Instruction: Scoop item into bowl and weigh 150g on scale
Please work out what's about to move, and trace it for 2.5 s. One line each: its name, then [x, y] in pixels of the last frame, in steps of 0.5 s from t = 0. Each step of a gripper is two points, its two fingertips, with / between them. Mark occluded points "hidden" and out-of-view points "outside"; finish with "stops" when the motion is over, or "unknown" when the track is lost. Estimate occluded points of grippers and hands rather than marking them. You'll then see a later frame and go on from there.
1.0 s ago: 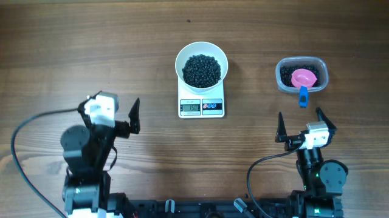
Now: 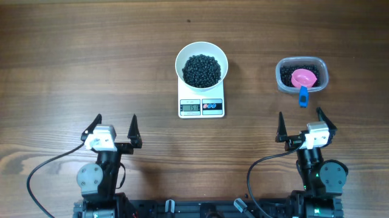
robot's left gripper: [101, 115]/[134, 116] [91, 118]/[124, 114] stops

